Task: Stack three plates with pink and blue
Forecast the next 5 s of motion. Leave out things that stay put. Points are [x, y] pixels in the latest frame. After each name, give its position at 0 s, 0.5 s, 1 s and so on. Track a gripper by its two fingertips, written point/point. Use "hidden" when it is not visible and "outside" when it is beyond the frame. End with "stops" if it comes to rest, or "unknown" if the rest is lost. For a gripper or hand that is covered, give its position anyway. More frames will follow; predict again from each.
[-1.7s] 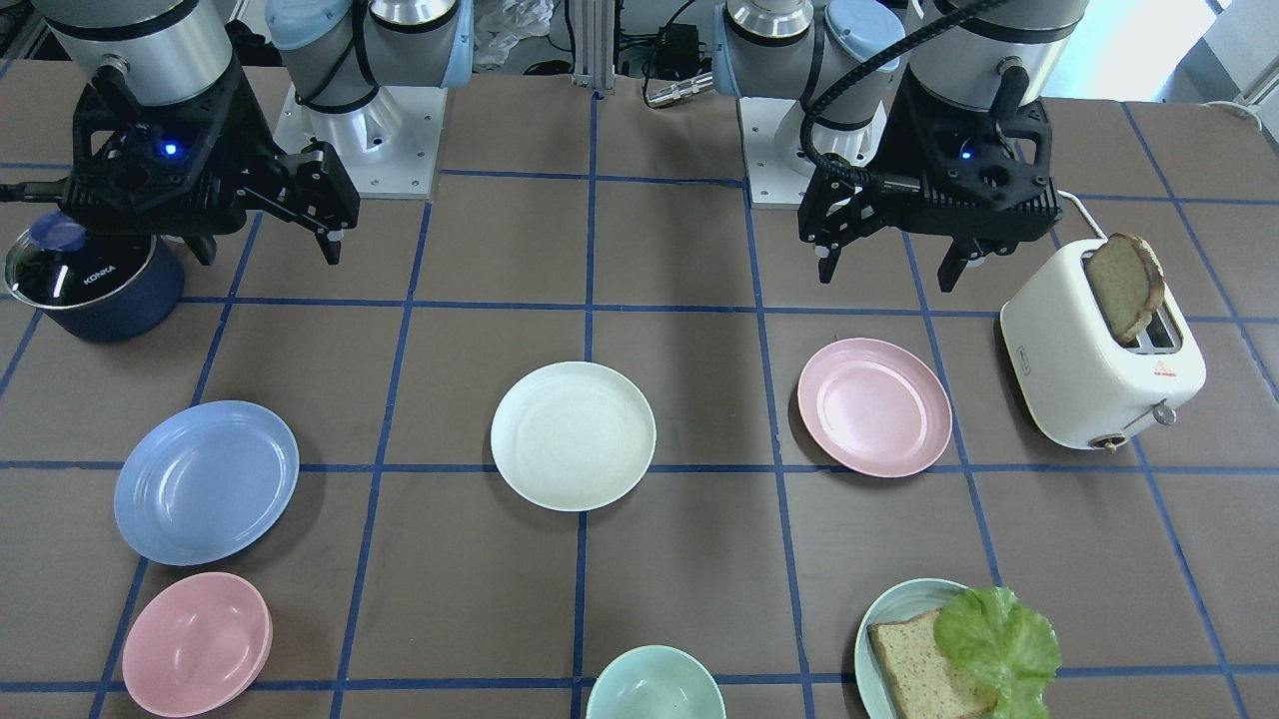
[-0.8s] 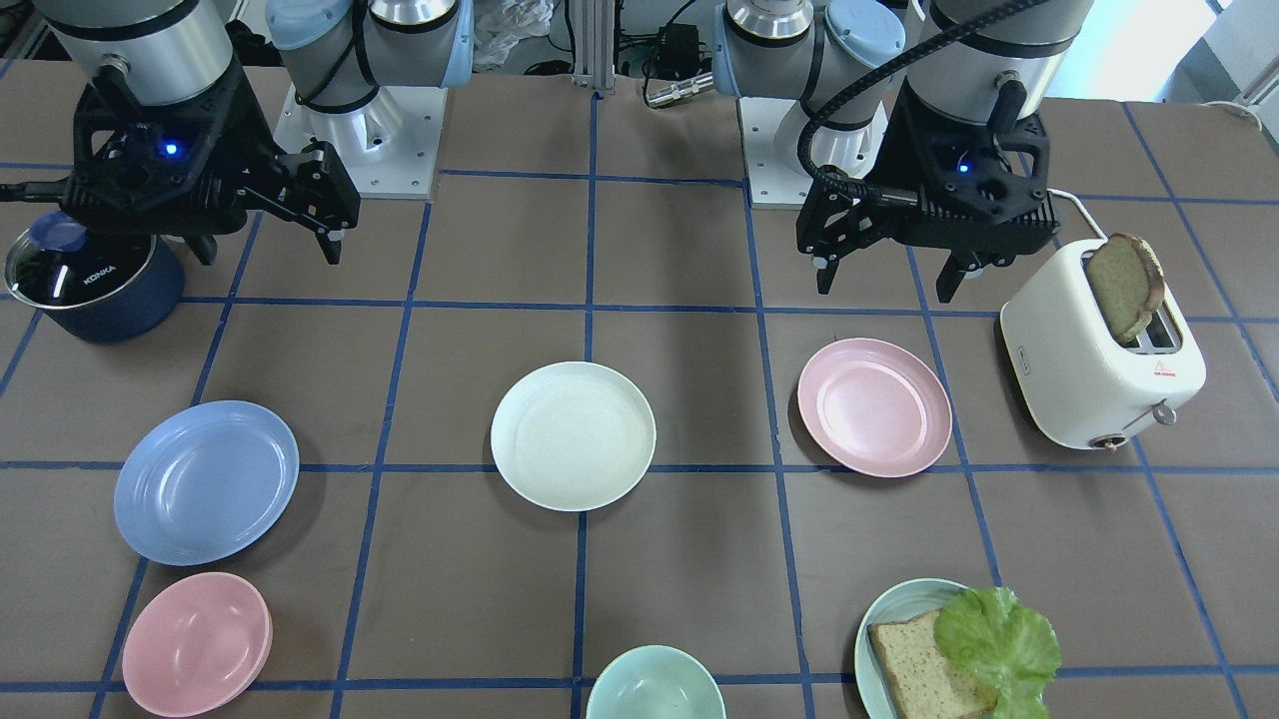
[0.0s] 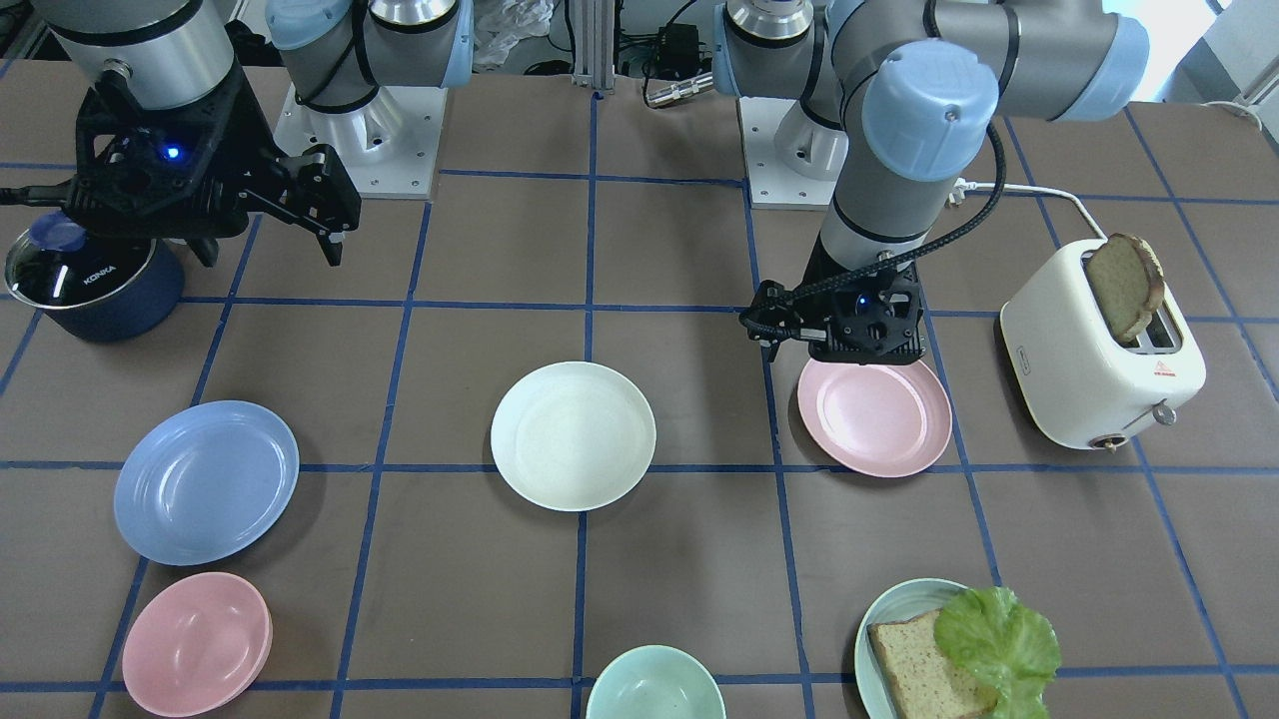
pink plate: [875, 407] [875, 407] [875, 407] [876, 407] [878, 407] [879, 407] [869, 419] [776, 424] [626, 422] [593, 419] [572, 416]
robot's left gripper: [857, 358]/[773, 356] [840, 377]/[766, 380] [837, 371]/[775, 373] [826, 376]/[773, 376] [823, 390]/[781, 387] [808, 394]/[802, 394] [787, 408]/[782, 407] [676, 399]/[673, 398] [568, 376]/[565, 374] [522, 371]/[520, 369] [524, 368]/[522, 366]
robot's right gripper: [331, 255]/[217, 257] [331, 256]/[217, 257] [331, 256]/[217, 257] [331, 256]/[217, 257] [330, 255]/[216, 256] [330, 254]/[216, 255] [327, 254]/[212, 255] [281, 265]/[165, 262] [116, 325]/[4, 326] [122, 416]/[28, 423] [140, 467]/[56, 474]

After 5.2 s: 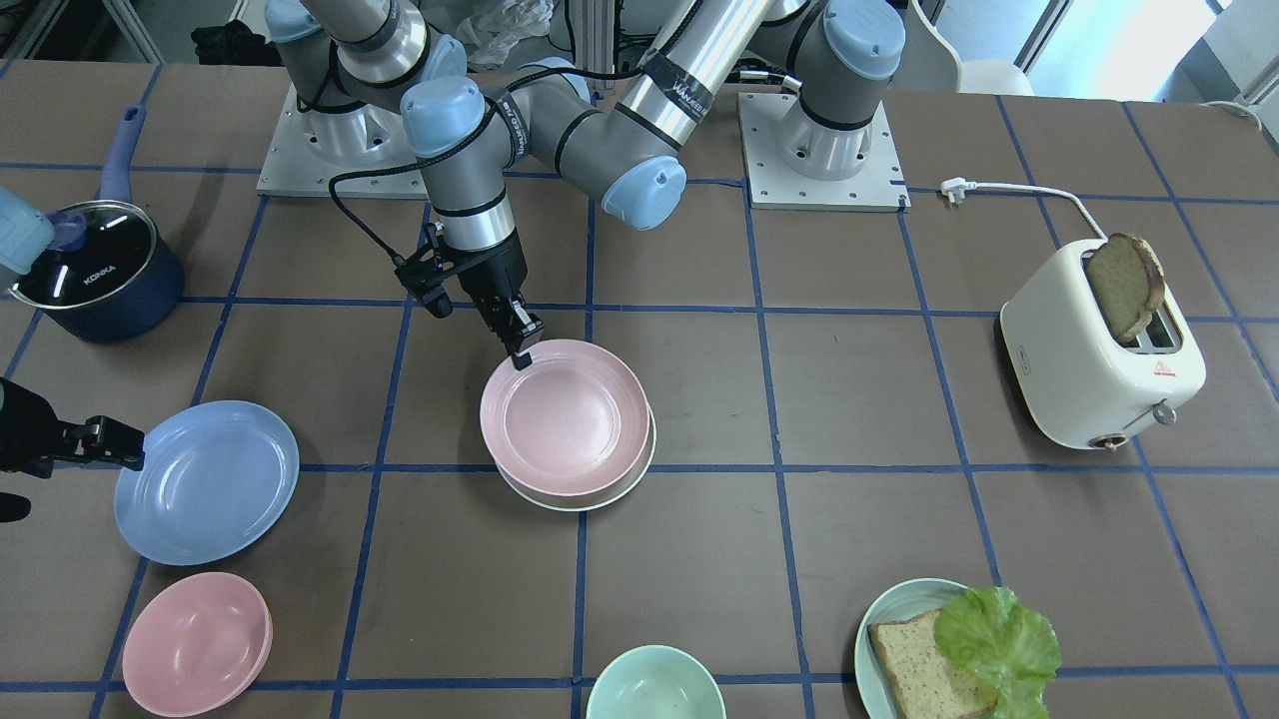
blue plate: [206, 481] [206, 484] [206, 487] [206, 489] [218, 481] [288, 471] [400, 455] [489, 438] [562, 424] stops
robot's left gripper: [526, 368]/[524, 366] [527, 376]/[524, 374] [533, 381]/[526, 375] [548, 380]/[507, 350] [601, 362]/[542, 332] [755, 353]/[671, 323] [894, 325]/[799, 303] [943, 263]/[844, 245] [961, 222]/[857, 204] [949, 233]/[846, 216] [944, 224]/[845, 224]
robot's right gripper: [146, 476]/[67, 482] [137, 487]/[100, 490] [124, 490]/[122, 490] [115, 494]/[113, 494] [128, 486]/[126, 486] [189, 467]/[187, 467] [319, 440]/[317, 440] [453, 407]/[451, 407] [479, 397]/[476, 396] [457, 412]/[388, 399] [363, 348]/[258, 334]

